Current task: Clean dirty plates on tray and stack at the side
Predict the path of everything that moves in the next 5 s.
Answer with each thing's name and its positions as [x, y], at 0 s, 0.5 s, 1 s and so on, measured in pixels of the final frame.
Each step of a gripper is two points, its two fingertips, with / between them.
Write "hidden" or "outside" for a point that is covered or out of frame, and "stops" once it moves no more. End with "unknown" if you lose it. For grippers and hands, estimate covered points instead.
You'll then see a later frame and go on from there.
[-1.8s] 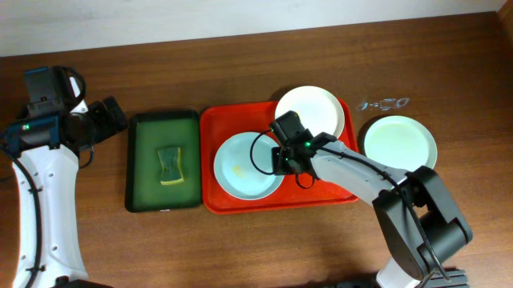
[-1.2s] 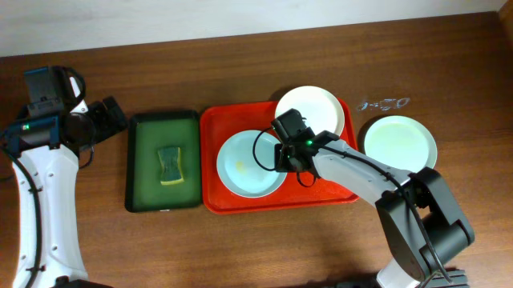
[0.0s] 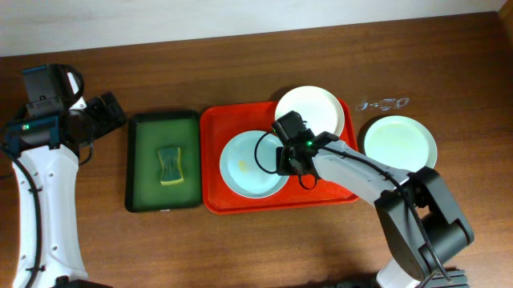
green and yellow sponge: [170, 166] [170, 166] [170, 166] [170, 166] [170, 166] [170, 166] [170, 166] [162, 145] [162, 140] [168, 140] [168, 140]
robot's left gripper: [78, 133]/[117, 111] [142, 151]/[166, 144] [160, 165]/[176, 162] [167, 167]/[183, 165] [165, 166]/[182, 164] [160, 166]/[177, 164] [165, 165]/[176, 164] [160, 140]/[160, 140] [158, 136]/[158, 136] [166, 136]/[166, 136] [167, 136]/[167, 136]

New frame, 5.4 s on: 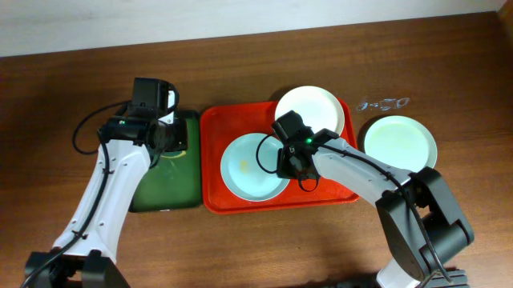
light blue plate: [255, 167] [248, 161] stops
green and yellow sponge: [172, 141] [212, 150] [221, 153] [228, 156] [231, 155] [234, 155] [228, 151] [243, 164] [215, 165] [174, 162] [167, 162]
robot's left gripper: [172, 136]/[172, 136] [213, 147]/[213, 147] [222, 149]/[222, 149] [233, 156]/[233, 156] [235, 138]/[235, 138] [236, 153]/[236, 153] [236, 148]/[236, 148] [246, 166]/[246, 166] [196, 144]/[196, 144] [165, 157]/[165, 157] [136, 133]/[162, 126]
robot's right gripper: [292, 171]/[292, 171] [282, 165]/[283, 165] [282, 166]/[282, 166] [282, 166]/[282, 166] [281, 165]/[282, 165] [282, 166]/[282, 166] [282, 166]/[282, 166] [282, 166]/[282, 166] [282, 166]/[282, 166] [282, 166]/[282, 166] [276, 164]/[288, 167]

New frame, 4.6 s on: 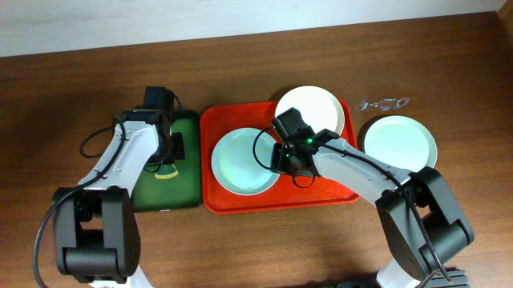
light blue plate: [246, 161] [246, 161] [247, 161] [246, 162] [246, 160] [243, 154] [234, 150] [192, 146] [164, 142] [156, 136] [201, 123]
robot's left gripper: [164, 159]/[167, 159] [114, 122]/[144, 110] [86, 133]/[120, 107] stops
robot's right gripper: [282, 166]/[282, 166] [276, 164]/[288, 167] [278, 161]/[287, 163] [280, 165]/[280, 165] [280, 164]/[280, 164] [277, 153]/[277, 153] [276, 151]/[276, 151] [236, 135]/[236, 135] [196, 125]/[196, 125] [181, 120]/[181, 120] [206, 131]/[206, 131]

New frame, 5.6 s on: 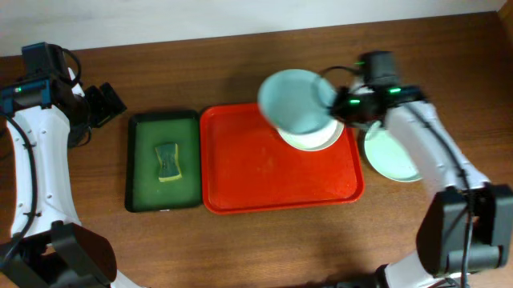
light blue plate: [297, 102] [335, 116] [367, 131] [400, 146] stops
white plate: [309, 118] [309, 118] [309, 118] [309, 118] [307, 123] [303, 129] [301, 134] stops
robot's right gripper: [340, 115]/[340, 115] [435, 161]/[435, 161] [427, 154]/[450, 177] [347, 116]/[363, 118] [339, 112]/[349, 112] [338, 127]/[338, 127] [325, 140]/[334, 141] [339, 126]/[371, 135] [347, 135]/[367, 141] [328, 142]/[343, 147] [329, 151]/[330, 151]

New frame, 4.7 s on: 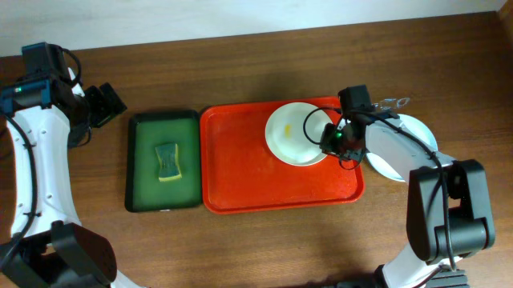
white plate: [300, 134] [292, 143] [277, 157] [276, 159] [276, 159] [277, 160] [277, 160] [277, 160] [277, 160] [272, 164] [273, 159]
green and yellow sponge: [168, 162] [168, 162] [168, 162] [168, 162] [168, 162] [168, 162] [168, 162] [168, 162] [159, 138] [164, 140] [169, 140]
robot's left gripper: [86, 133]/[121, 107] [86, 133]/[121, 107] [86, 133]/[121, 107] [86, 131]/[120, 106] [131, 154]/[163, 138] [159, 153]/[173, 149] [164, 164]/[175, 160] [170, 163]/[170, 163] [159, 137]/[159, 137] [169, 137]/[169, 137] [169, 138]/[169, 138]
robot's right gripper: [324, 149]/[331, 152] [326, 152]/[326, 152] [305, 154]/[312, 154] [310, 159]/[310, 159] [311, 162]/[311, 162] [311, 162]/[311, 162] [311, 162]/[311, 162] [311, 162]/[311, 162] [307, 163]/[315, 164] [301, 167]/[303, 167] [308, 164]/[308, 164]

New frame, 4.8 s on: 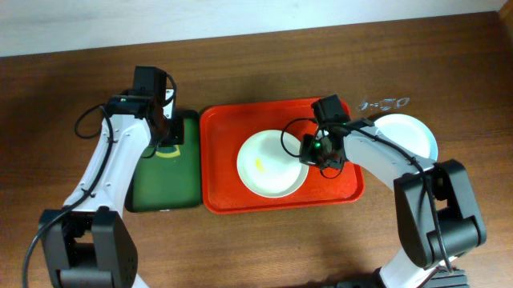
white plate: [273, 163] [274, 154] [261, 158] [255, 160] [255, 160] [255, 160] [255, 160] [255, 160] [255, 160] [254, 156] [253, 150]
green and yellow sponge: [167, 140] [172, 141] [215, 148] [235, 152] [237, 148] [243, 146] [235, 155] [163, 138] [166, 150] [166, 155] [166, 155]
robot's left gripper: [169, 138]/[169, 138] [174, 139]/[174, 139] [224, 143]/[224, 143] [237, 150]/[237, 150] [256, 152]/[256, 152] [240, 149]/[240, 149] [249, 146]/[249, 146] [166, 136]/[166, 136] [160, 153]/[171, 151] [112, 106]/[153, 92] [52, 130]/[94, 105]
robot's right gripper: [306, 160]/[307, 160] [306, 165]/[306, 165] [289, 167]/[289, 167] [289, 167]/[289, 167] [289, 167]/[289, 167] [289, 167]/[289, 167] [289, 167]/[289, 167] [289, 166]/[289, 166] [284, 165]/[294, 166] [287, 162]/[296, 163] [289, 157]/[289, 157]

